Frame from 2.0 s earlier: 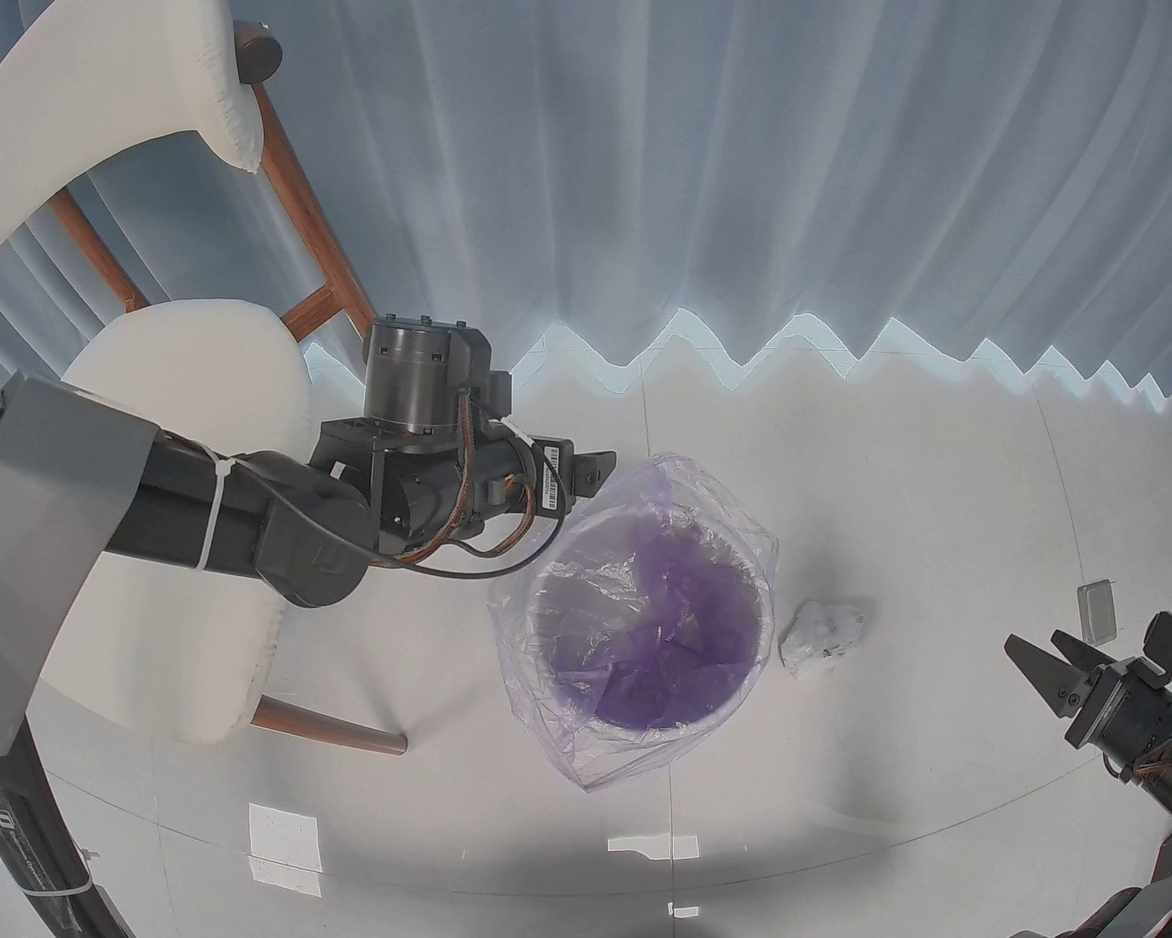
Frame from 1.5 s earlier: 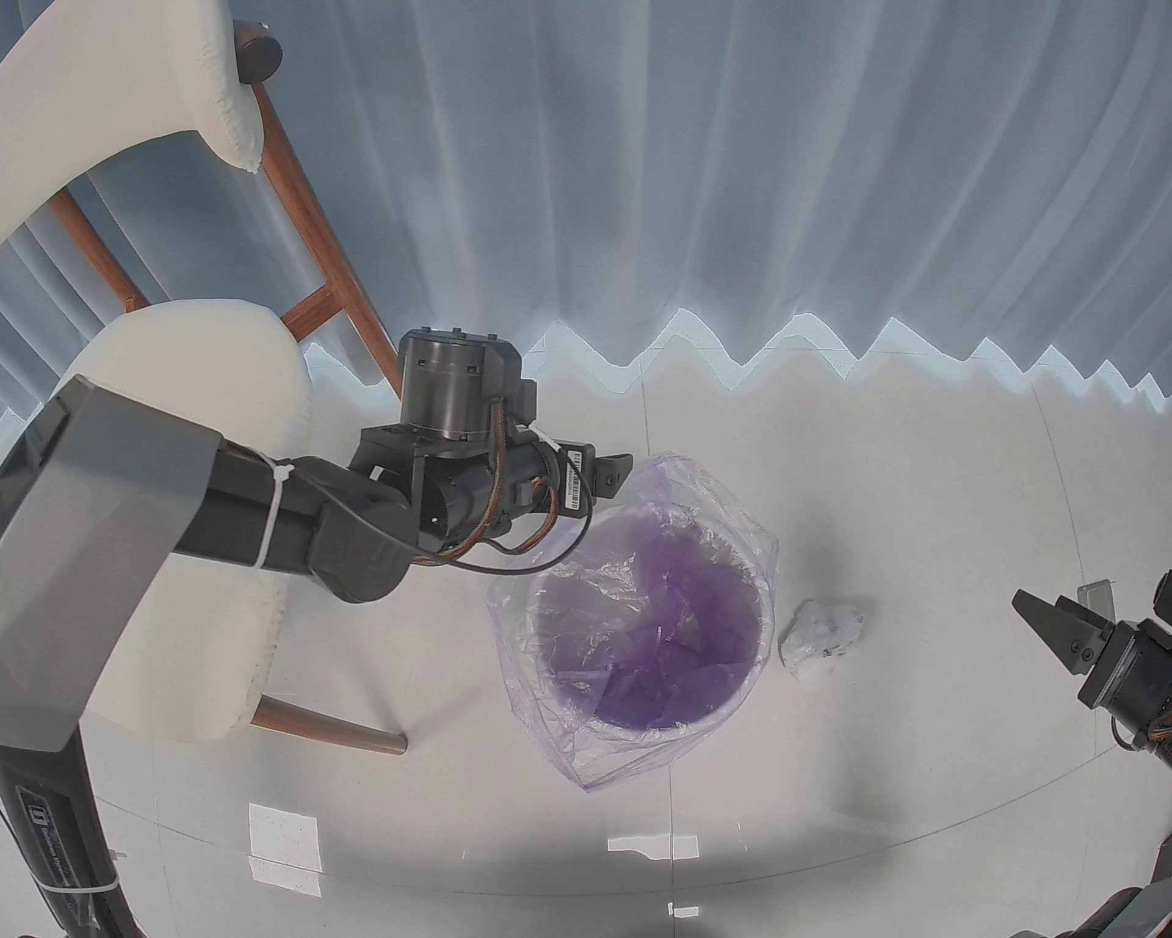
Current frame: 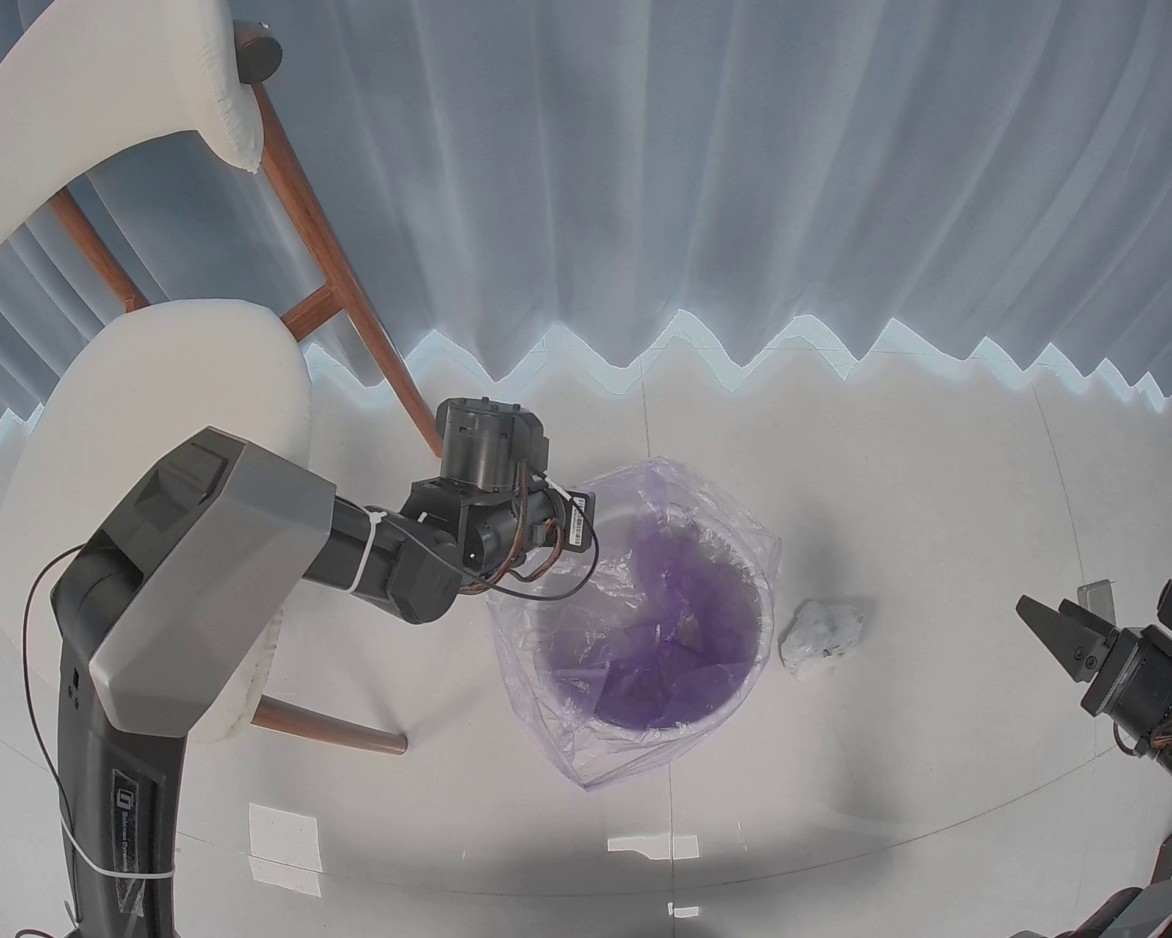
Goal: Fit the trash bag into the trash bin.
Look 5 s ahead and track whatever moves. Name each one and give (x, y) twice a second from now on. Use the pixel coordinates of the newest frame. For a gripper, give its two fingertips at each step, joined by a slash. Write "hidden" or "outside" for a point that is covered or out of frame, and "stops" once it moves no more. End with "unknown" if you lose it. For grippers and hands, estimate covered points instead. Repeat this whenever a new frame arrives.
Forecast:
robot's left gripper: (567, 498)/(572, 499) (538, 499)/(542, 500) (541, 510)/(545, 509) (535, 541)/(538, 539) (531, 556)/(534, 553) (518, 566)/(531, 555) (479, 575)/(539, 520) (425, 672)/(498, 620) (441, 726)/(525, 681) (445, 741)/(529, 699) (461, 739)/(540, 698)
robot's right gripper: (1021, 612)/(1060, 615) (1023, 608)/(1062, 611) (1023, 608)/(1063, 610) (1021, 611)/(1061, 614) (1022, 612)/(1062, 614) (1022, 612)/(1063, 614) (1023, 626)/(1066, 622) (1024, 630)/(1067, 625) (1025, 657)/(1067, 649) stops

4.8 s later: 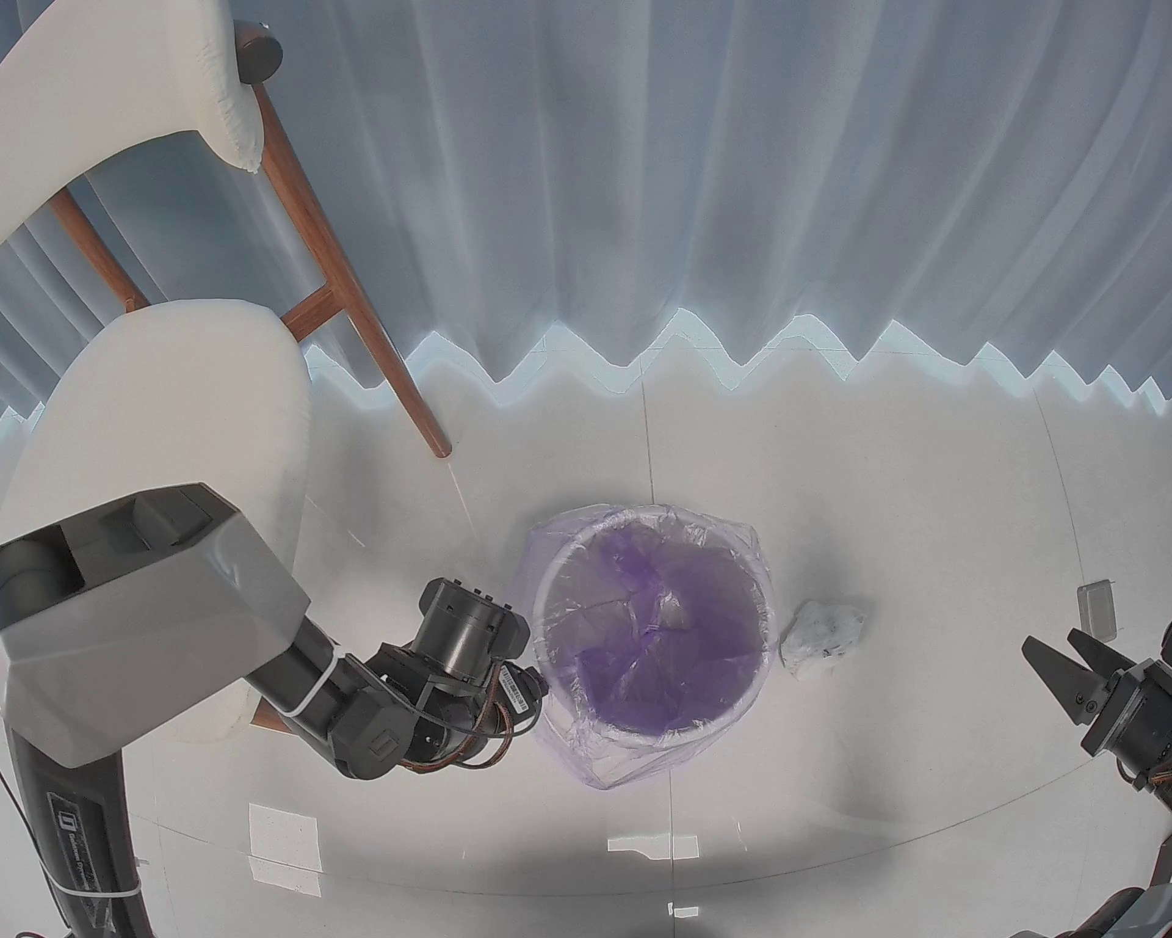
robot's left gripper: (460, 733)/(540, 690) (477, 728)/(552, 685) (466, 753)/(540, 713) (455, 762)/(534, 730) (461, 743)/(542, 715) (473, 738)/(559, 710) (491, 750)/(581, 723) (496, 763)/(590, 740) (521, 783)/(617, 764) (529, 789)/(626, 771) (529, 793)/(626, 776)
robot's right gripper: (1026, 653)/(1068, 645) (1027, 651)/(1069, 643) (1032, 639)/(1075, 630) (1031, 650)/(1076, 643) (992, 749)/(1038, 741) (881, 738)/(937, 738) (821, 740)/(879, 732) (787, 750)/(846, 740) (772, 728)/(831, 723) (771, 690)/(829, 696) (770, 684)/(827, 691)

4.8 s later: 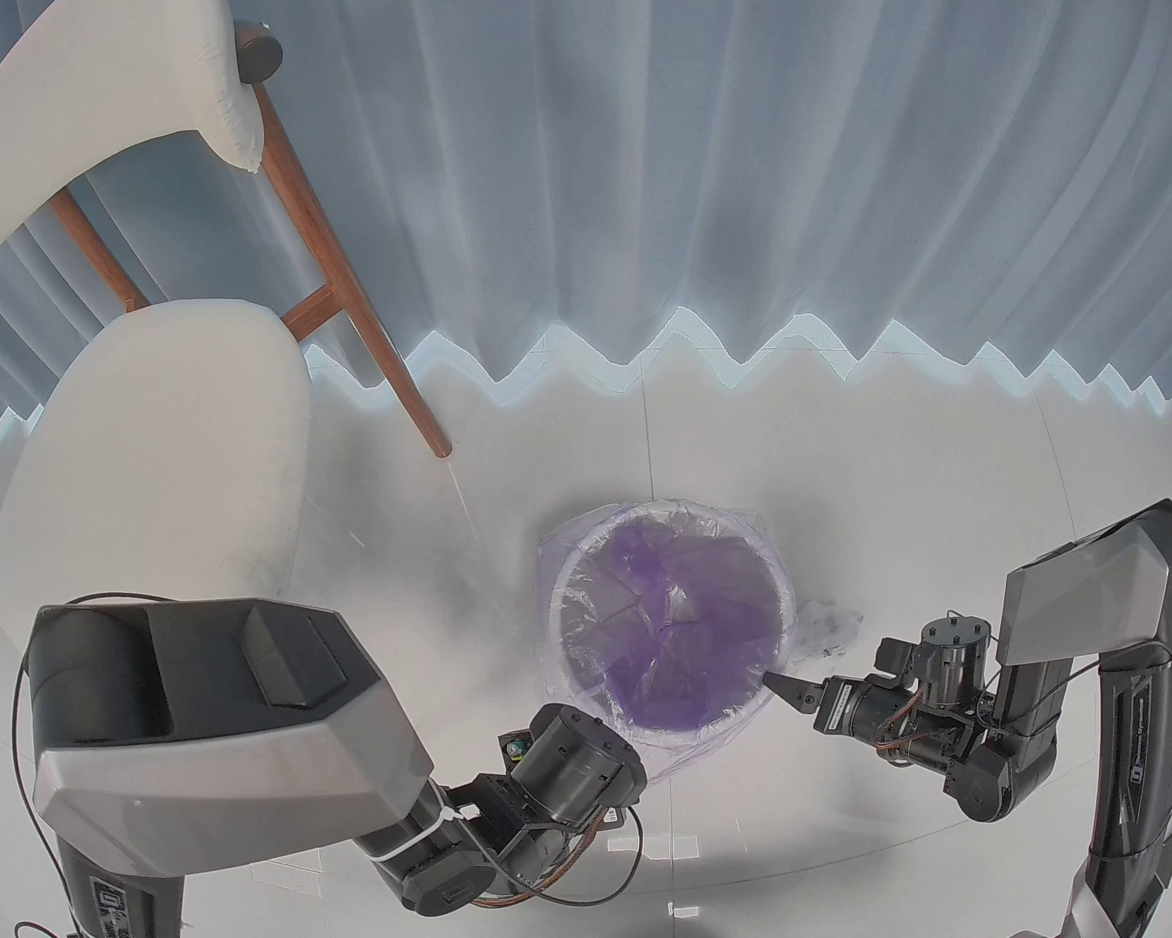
robot's left gripper: (529, 793)/(626, 776) (532, 792)/(629, 776) (531, 794)/(628, 779) (532, 792)/(629, 776) (530, 792)/(625, 775) (524, 794)/(620, 777) (523, 794)/(619, 777) (519, 792)/(615, 774) (483, 726)/(580, 701) (400, 690)/(497, 665) (370, 671)/(468, 659)
robot's right gripper: (768, 686)/(825, 692) (779, 682)/(835, 689) (791, 676)/(846, 685) (783, 678)/(837, 687) (768, 677)/(823, 684) (744, 685)/(801, 690) (741, 695)/(801, 698) (745, 709)/(809, 712) (750, 699)/(817, 704) (766, 719)/(834, 722) (814, 730)/(884, 729)

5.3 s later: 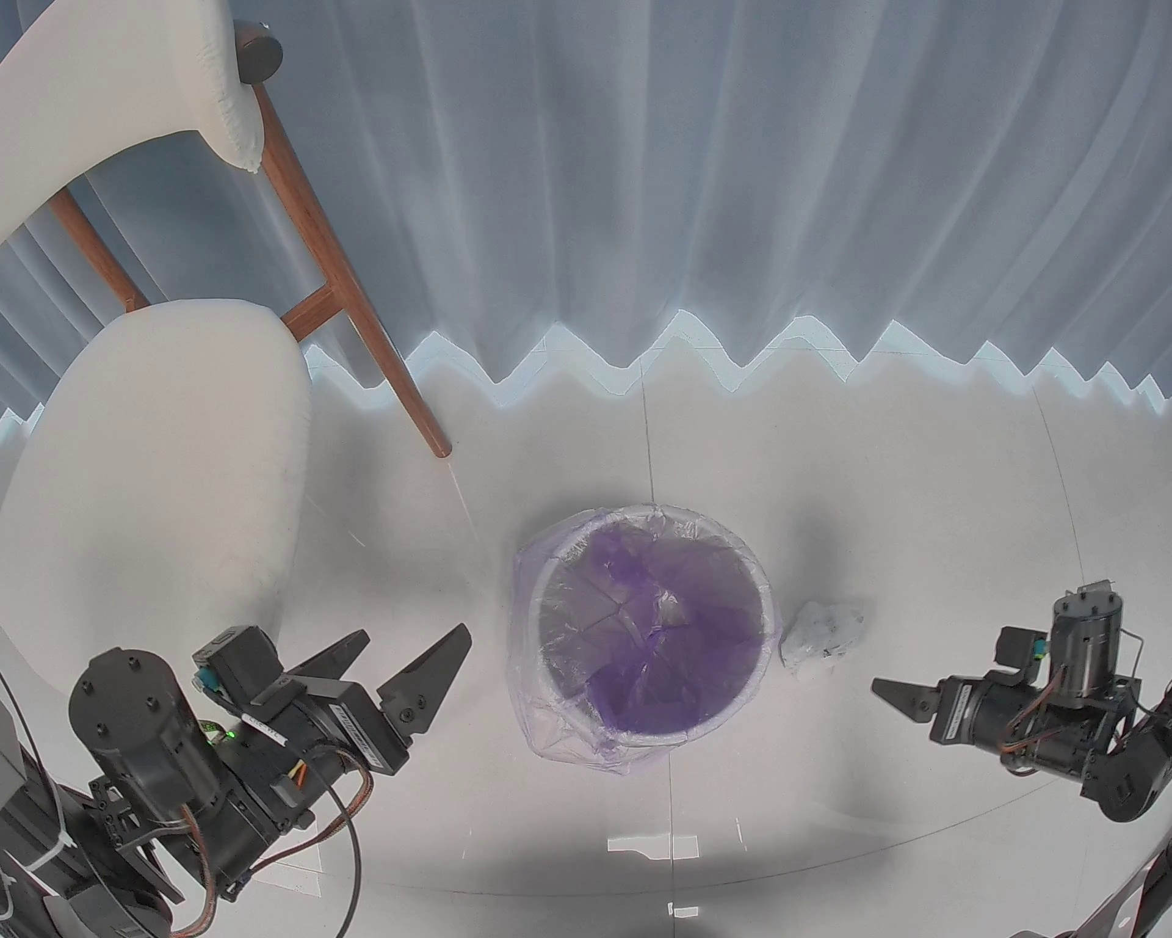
crumpled white paper: (822, 634) (822, 634) (822, 634) (822, 634) (821, 634) (819, 636) (850, 598) (881, 561) (912, 524) (850, 556) (788, 589)
robot's left gripper: (368, 643)/(463, 639) (318, 505)/(401, 469) (289, 424)/(372, 370) (127, 527)/(206, 508) (60, 645)/(137, 648) (59, 777)/(140, 807) (52, 787)/(131, 819) (56, 789)/(134, 822) (69, 791)/(153, 838) (82, 801)/(171, 856) (77, 800)/(165, 855)
robot's right gripper: (875, 693)/(938, 695) (929, 596)/(986, 610) (889, 589)/(950, 603) (862, 602)/(922, 614) (833, 614)/(894, 624) (815, 627)/(865, 633) (832, 635)/(837, 635) (868, 563)/(873, 564) (941, 518)/(946, 519) (946, 544)/(951, 543) (845, 603)/(851, 599)

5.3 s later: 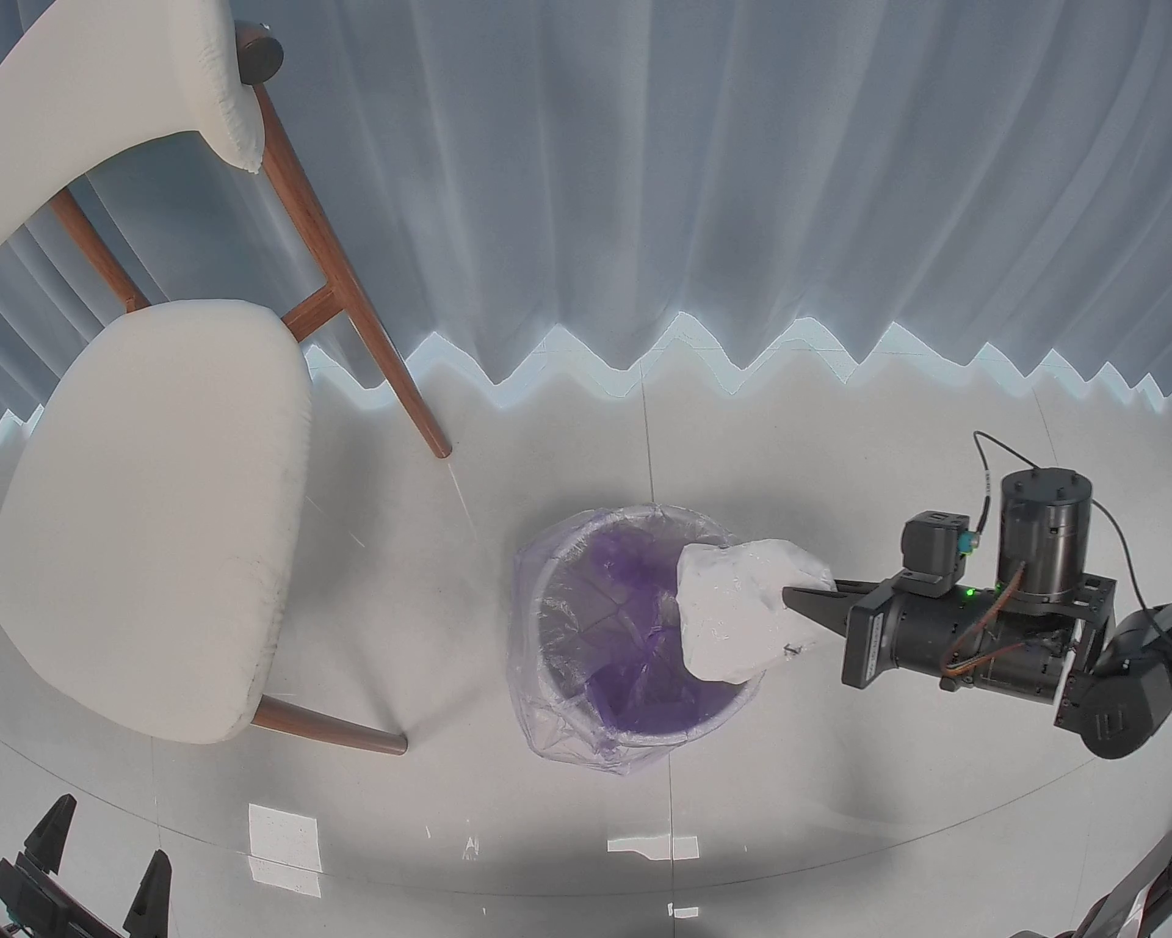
crumpled white paper: (751, 608) (692, 606) (664, 611) (662, 616) stops
robot's right gripper: (786, 602)/(793, 598) (717, 589)/(723, 586) (689, 606)/(695, 603) (688, 615)/(694, 612) (670, 613)/(713, 588) (701, 522)/(775, 491) (917, 430)/(979, 421) (1130, 478)/(1164, 467) (1144, 724)/outside (1097, 792)/(1156, 742) (1084, 812)/(1146, 751)

